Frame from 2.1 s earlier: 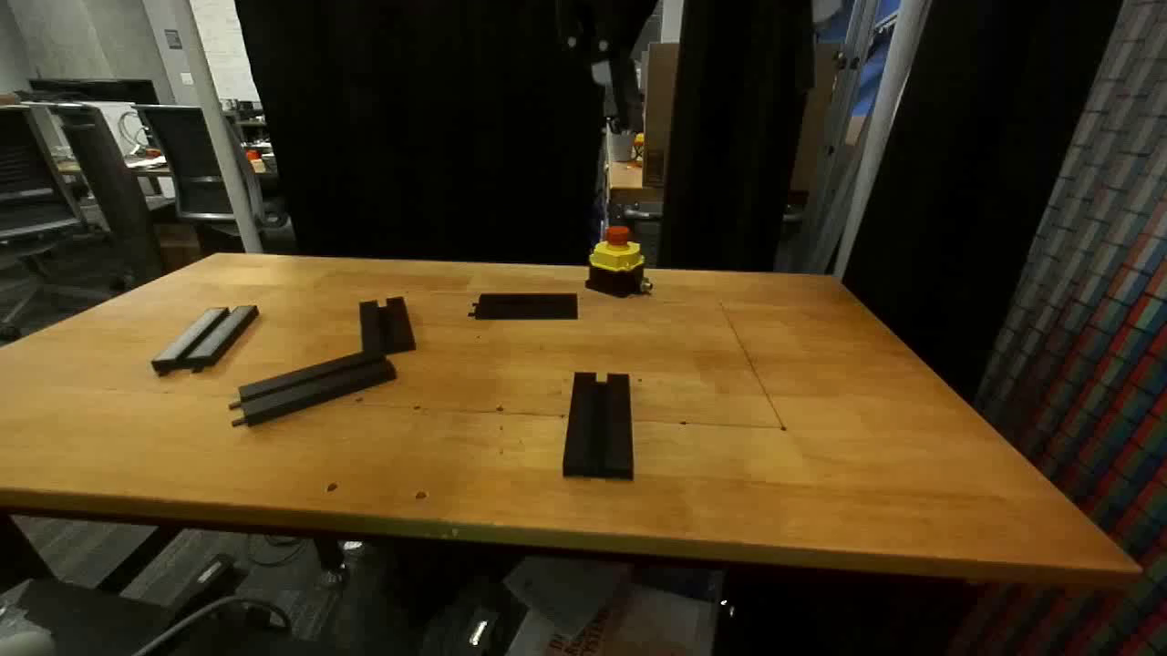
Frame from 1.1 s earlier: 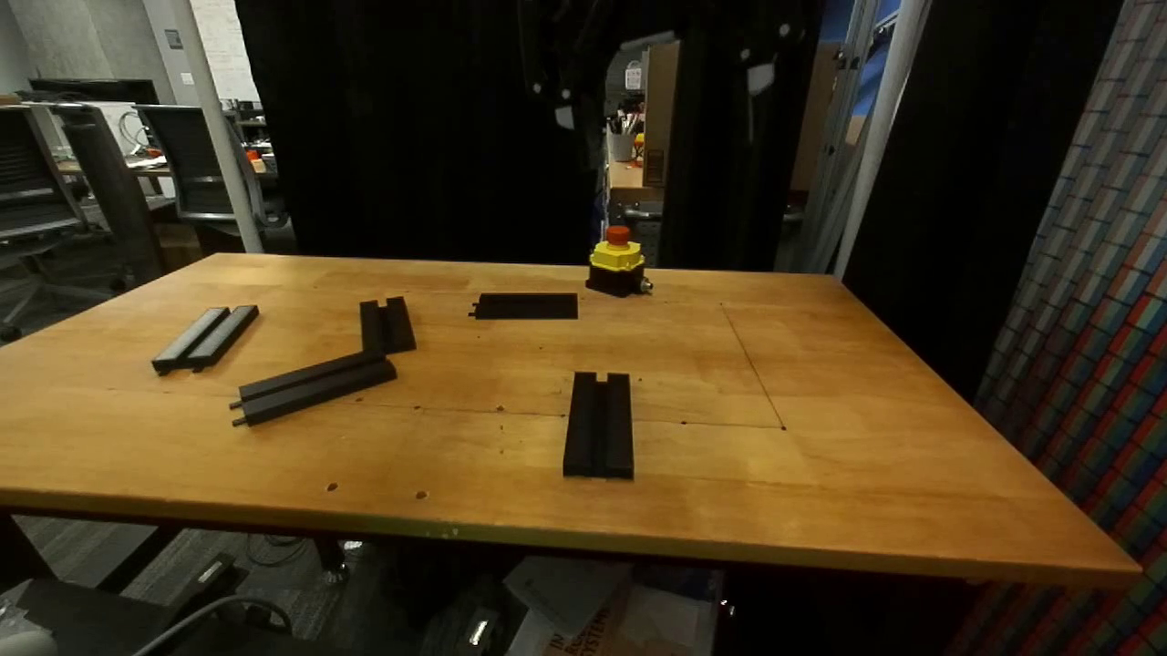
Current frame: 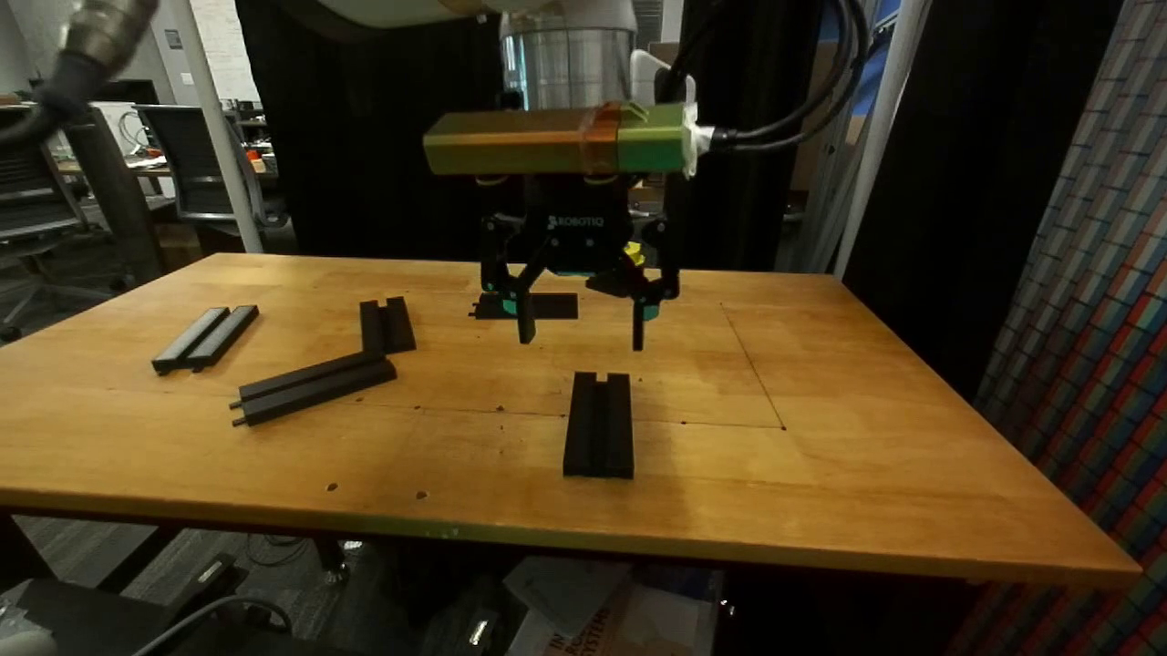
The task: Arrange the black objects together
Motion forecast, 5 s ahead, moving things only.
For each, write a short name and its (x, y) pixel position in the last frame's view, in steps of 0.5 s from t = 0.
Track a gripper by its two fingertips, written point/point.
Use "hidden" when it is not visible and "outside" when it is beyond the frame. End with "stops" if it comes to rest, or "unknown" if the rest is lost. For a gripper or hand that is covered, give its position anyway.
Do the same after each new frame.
black grooved rail: (598, 425) (598, 425) (598, 425) (597, 424) (597, 423) (592, 410) (585, 390) (530, 330) (466, 279) (393, 263) (356, 277)
gripper: (640, 344)/(537, 340) (635, 383)/(538, 382) (632, 418)/(539, 418) (643, 424)/(556, 427) (642, 418)/(562, 418) (630, 420)/(570, 416) (620, 389)/(561, 385) (565, 318)/(510, 314) (509, 278)/(456, 277) (417, 261)/(364, 263) (383, 276)/(330, 281)

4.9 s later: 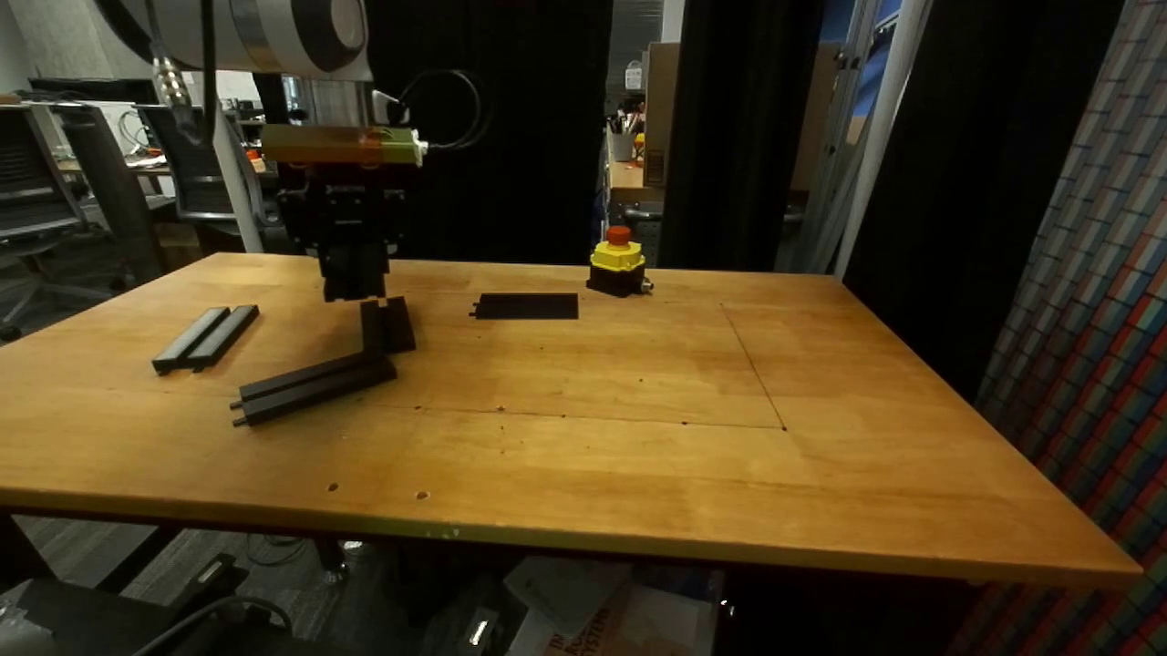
black grooved rail: (354, 270) (364, 294) (381, 303) (398, 308) (394, 313) (385, 317) stops
gripper: (386, 271)/(332, 275) (390, 289)/(339, 296) (406, 297)/(358, 304) (424, 303)/(378, 309) (422, 307)/(375, 313) (411, 311)/(363, 317) stops

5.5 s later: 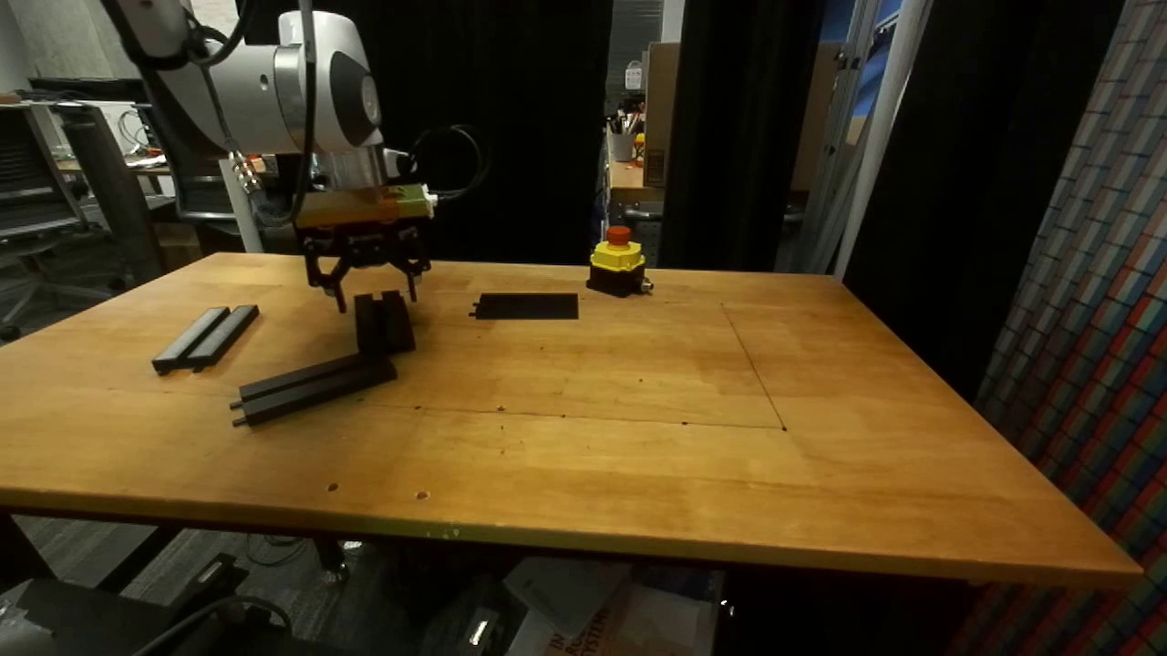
black grooved rail: (527, 306) (527, 306) (527, 306) (527, 306) (527, 306) (527, 306) (527, 306) (514, 300) (493, 291) (471, 281) (439, 279)
gripper: (413, 299)/(348, 311) (419, 256)/(354, 269) (451, 242)/(397, 260) (485, 275)/(454, 299) (518, 281)/(502, 309) (530, 281)/(517, 308) (537, 292)/(526, 319) (543, 299)/(533, 321) (544, 301)/(534, 319) (508, 284)/(480, 296) (443, 257)/(399, 265)

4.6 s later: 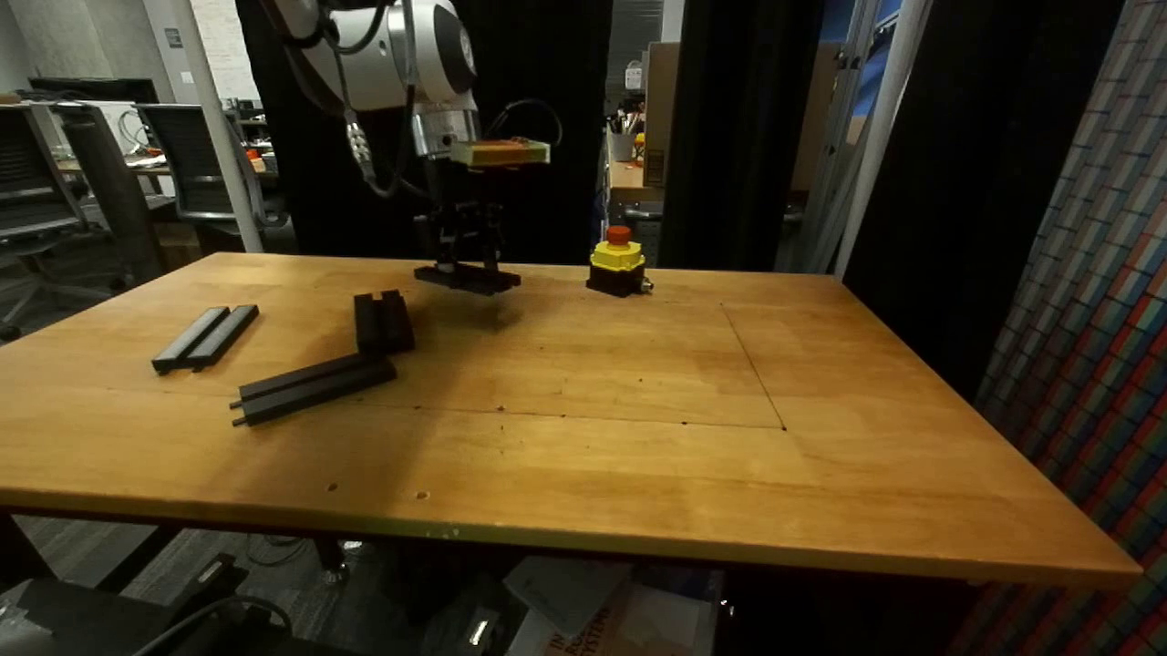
black grooved rail: (467, 279) (432, 279) (397, 280) (367, 285) (360, 297) (367, 303) (371, 305) (375, 307) (379, 308) stops
gripper: (494, 278)/(462, 289) (434, 254)/(388, 262) (416, 263)/(365, 270) (398, 289)/(347, 295) (388, 302)/(337, 304) (396, 307)/(345, 311) (397, 307)/(346, 312) (400, 311)/(350, 317) (407, 311)/(358, 318) (411, 309)/(356, 318) (417, 305)/(351, 315)

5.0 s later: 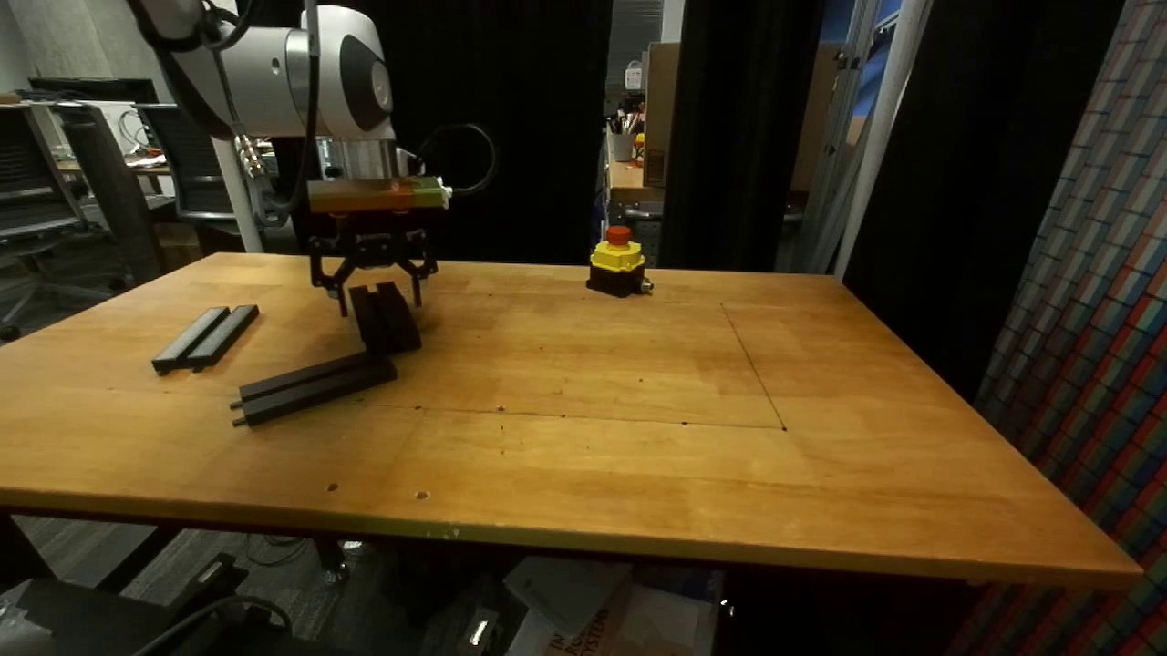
gripper: (417, 305)/(351, 315) (411, 264)/(341, 275) (354, 247)/(285, 253) (297, 290)/(249, 279) (295, 339)/(274, 310) (296, 379)/(291, 342) (295, 392)/(292, 356) (299, 385)/(291, 349) (301, 400)/(290, 365) (304, 412)/(289, 378) (307, 410)/(295, 384)

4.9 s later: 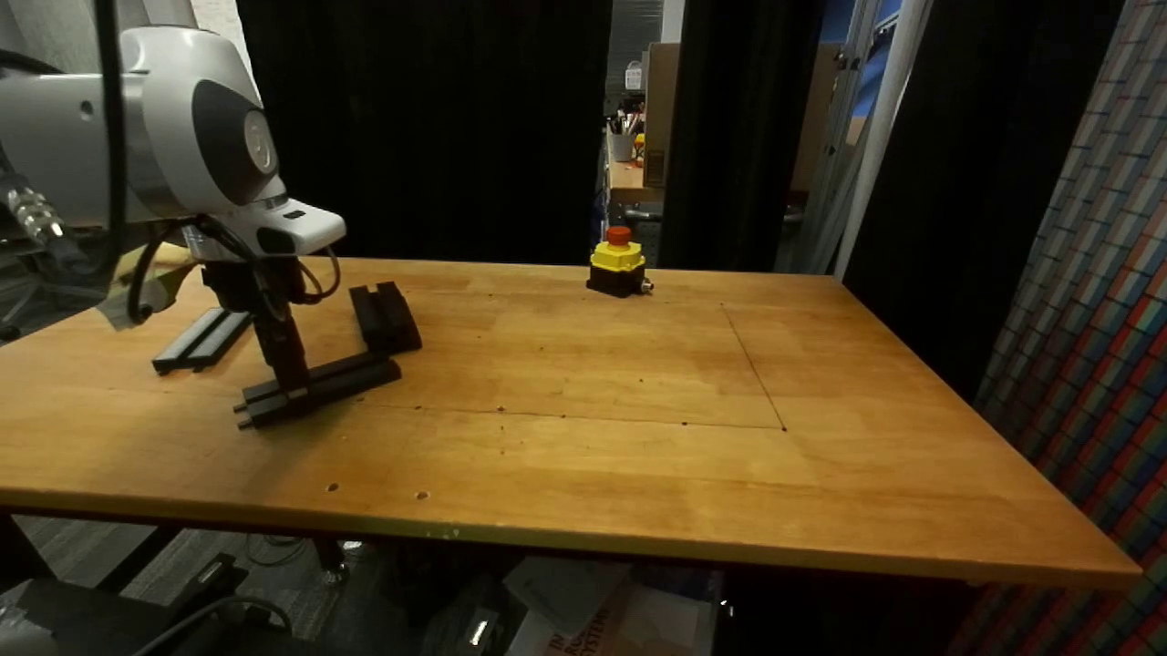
black grooved rail: (321, 388) (327, 394) (359, 352) (378, 280) (370, 266) (360, 268) (354, 279) (359, 281) (357, 284) (366, 291) (374, 296)
gripper: (306, 409)/(294, 384) (308, 419)/(300, 394) (352, 370)/(333, 355) (395, 282)/(353, 281) (403, 260)/(349, 268) (394, 271)/(339, 284) (379, 282)/(328, 299) (385, 280)/(335, 295) (389, 284)/(336, 294) (392, 294)/(339, 303) (400, 299)/(348, 307)

